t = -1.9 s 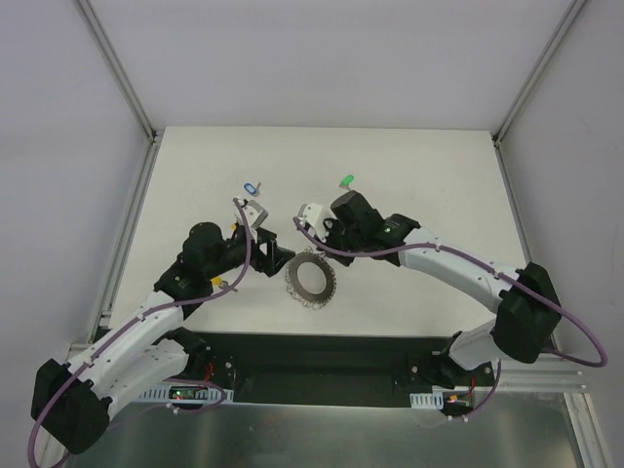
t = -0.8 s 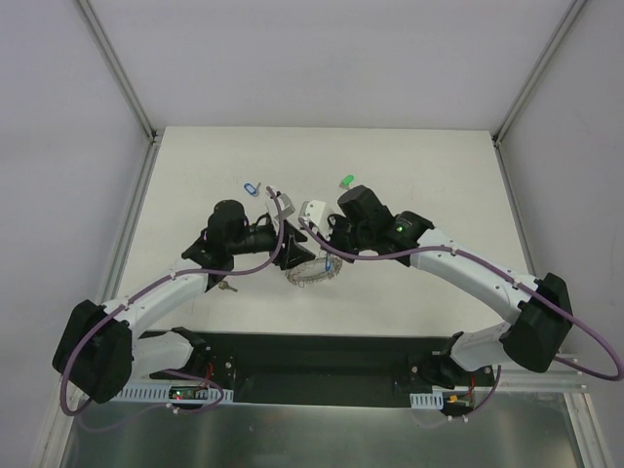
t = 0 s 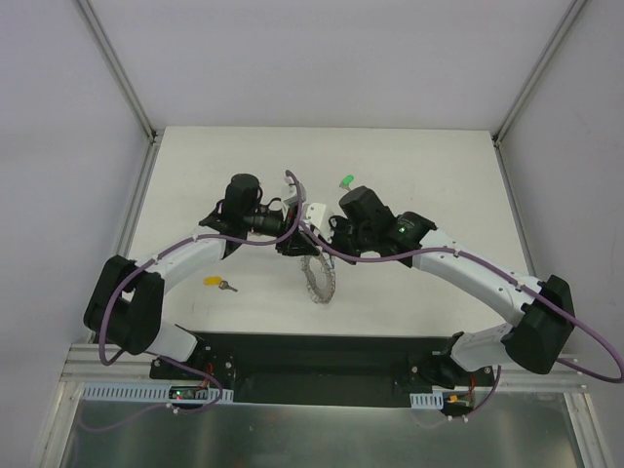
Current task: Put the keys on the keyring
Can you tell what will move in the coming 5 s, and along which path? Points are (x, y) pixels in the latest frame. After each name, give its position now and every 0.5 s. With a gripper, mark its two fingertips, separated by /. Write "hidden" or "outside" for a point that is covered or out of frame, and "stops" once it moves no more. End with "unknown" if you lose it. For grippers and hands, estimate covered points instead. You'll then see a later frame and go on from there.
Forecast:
metal disc with keyrings: (319, 274) (318, 274) (318, 274) (318, 276) (322, 273) (317, 268) (316, 265) (315, 263) (315, 260) (309, 258) (310, 257)
key with blue tag: (331, 261) (331, 260) (330, 260) (330, 260) (328, 259) (324, 256) (321, 252) (319, 250) (317, 249) (314, 244) (314, 241)
robot's left gripper: (321, 241)/(321, 250) (325, 245)/(325, 251) (327, 249)/(327, 252) (327, 252)/(327, 255) (326, 253)/(326, 254) (322, 246)/(322, 247) (320, 243)/(320, 244) (316, 241)/(316, 242) (315, 240)/(315, 241) (310, 235)/(311, 236) (309, 232)/(309, 233)
robot's right gripper: (329, 252)/(329, 252) (329, 252)/(329, 252) (329, 252)/(329, 252) (329, 252)/(329, 252) (329, 252)/(329, 252) (331, 255)/(331, 254) (325, 256)/(331, 245) (321, 249)/(329, 240) (321, 249)/(322, 249) (319, 245)/(319, 245) (319, 241)/(319, 241)

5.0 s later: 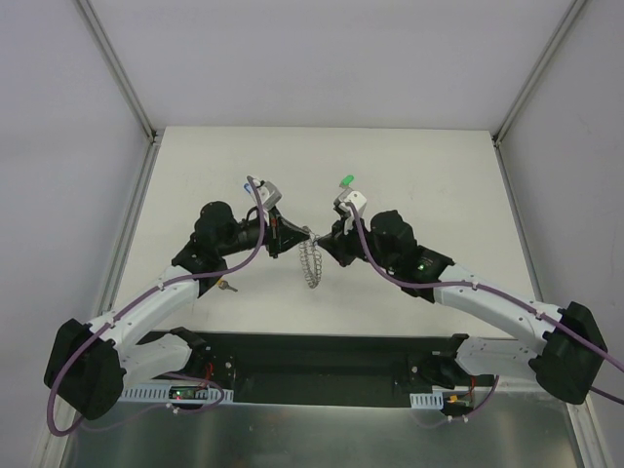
robot's right gripper: (319, 241)/(319, 240) (321, 240)/(333, 228) (310, 243)/(317, 236) (312, 241)/(312, 241) (314, 236)/(314, 236) (318, 231)/(318, 231) (318, 232)/(318, 232) (311, 232)/(321, 222) (310, 245)/(313, 242) (314, 243)/(314, 243) (317, 237)/(317, 237)

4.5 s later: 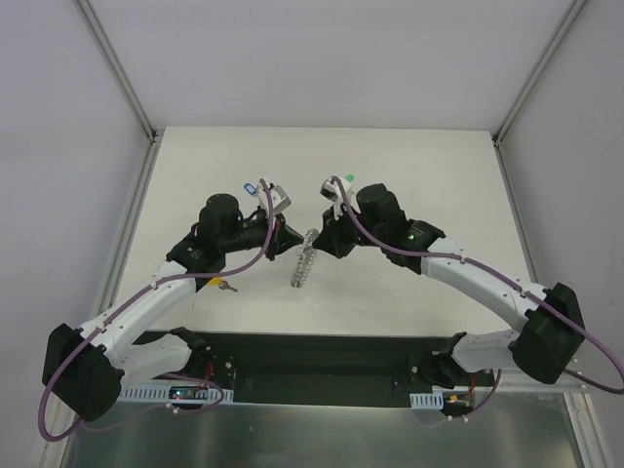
metal disc with keyrings: (305, 258) (305, 255) (306, 255) (306, 256) (305, 258) (306, 260) (308, 262) (303, 257) (305, 261) (307, 269) (303, 273)
key with blue tag: (312, 247) (312, 245) (311, 242) (310, 242) (309, 245) (309, 241) (308, 234) (329, 239) (330, 250) (336, 259) (354, 278)
robot's left gripper: (303, 236)/(304, 237) (304, 234)/(305, 234) (306, 232)/(307, 232) (302, 236)/(303, 236) (303, 238)/(304, 239) (304, 239)/(304, 240) (305, 242)/(306, 243) (301, 238)/(302, 239) (301, 239)/(302, 240) (305, 242)/(305, 243) (301, 251)/(302, 252)
robot's right gripper: (314, 243)/(314, 243) (317, 237)/(317, 237) (316, 230)/(316, 230) (316, 229)/(325, 219) (310, 243)/(314, 239) (311, 242)/(311, 242) (311, 228)/(312, 228) (330, 230)/(330, 230) (331, 242)/(331, 241) (335, 250)/(335, 250) (362, 277)/(362, 276)

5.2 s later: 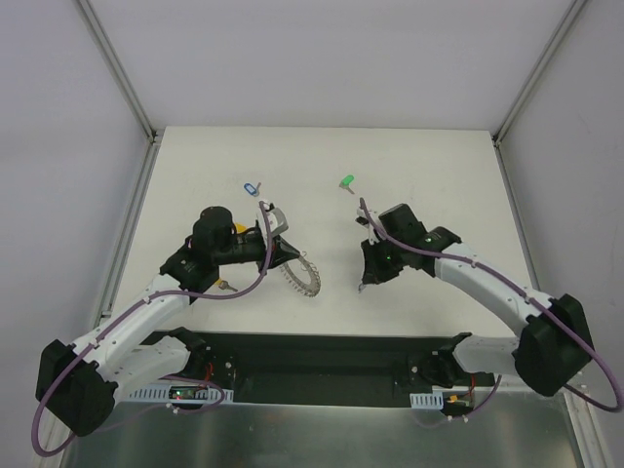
metal disc with keyrings: (300, 274) (304, 276) (302, 278) (303, 279) (304, 282) (303, 281) (307, 270) (312, 258) (308, 266) (305, 265) (290, 275)
key with blue tag: (362, 287) (355, 283) (346, 275) stops
robot's left gripper: (301, 251)/(301, 253) (300, 257)/(300, 258) (299, 257)/(300, 258) (301, 258)/(301, 259) (302, 261)/(302, 262) (304, 259)/(304, 260) (298, 249)/(299, 253) (300, 234)/(303, 241) (307, 241)/(308, 245) (304, 243)/(304, 244) (292, 254)/(292, 255)
robot's right gripper: (364, 281)/(364, 281) (355, 272)/(355, 272) (350, 264)/(359, 263) (343, 255)/(353, 249) (311, 254)/(316, 243) (305, 266)/(307, 257) (307, 256)/(307, 256) (308, 242)/(308, 242) (307, 245)/(307, 245) (310, 252)/(312, 244) (317, 251)/(321, 241)

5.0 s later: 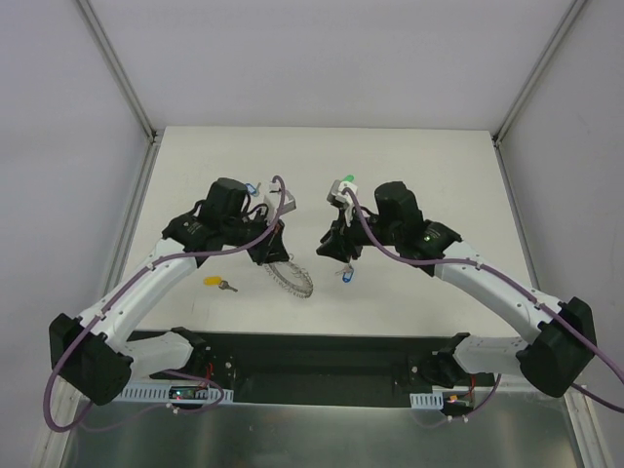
robot's left gripper: (291, 255)/(292, 256) (295, 248)/(296, 249) (302, 247)/(303, 248) (306, 260)/(308, 262) (300, 238)/(307, 244) (294, 256)/(302, 261) (300, 257)/(308, 262) (305, 256)/(313, 262) (306, 262)/(312, 265) (309, 261)/(315, 264) (308, 260)/(310, 261)
robot's right gripper: (317, 250)/(321, 241) (326, 255)/(331, 247) (334, 257)/(339, 249) (333, 260)/(339, 253) (334, 261)/(340, 253) (337, 265)/(343, 257) (339, 265)/(345, 257) (342, 264)/(348, 256) stops

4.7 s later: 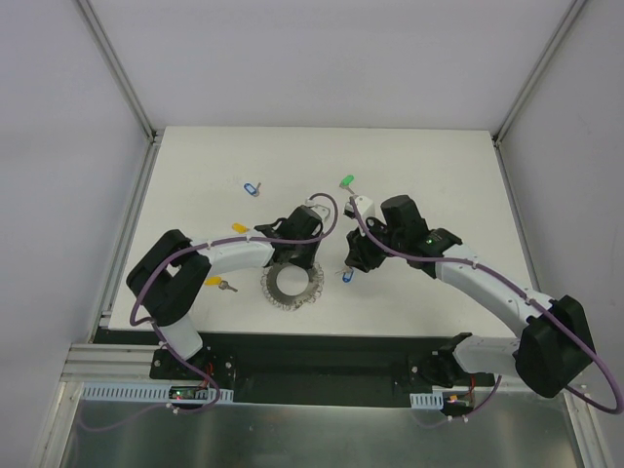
metal disc with keyrings: (293, 281) (292, 281) (292, 281) (292, 281) (291, 281) (291, 281) (296, 284) (300, 285) (303, 284) (300, 284) (307, 280)
robot's right gripper: (346, 262)/(352, 254) (346, 262)/(352, 254) (348, 263)/(354, 256) (349, 262)/(355, 255) (350, 263)/(356, 256) (350, 263)/(357, 256) (344, 263)/(350, 255) (336, 267)/(339, 257) (321, 270)/(322, 260) (315, 268)/(314, 259) (315, 268)/(315, 260)

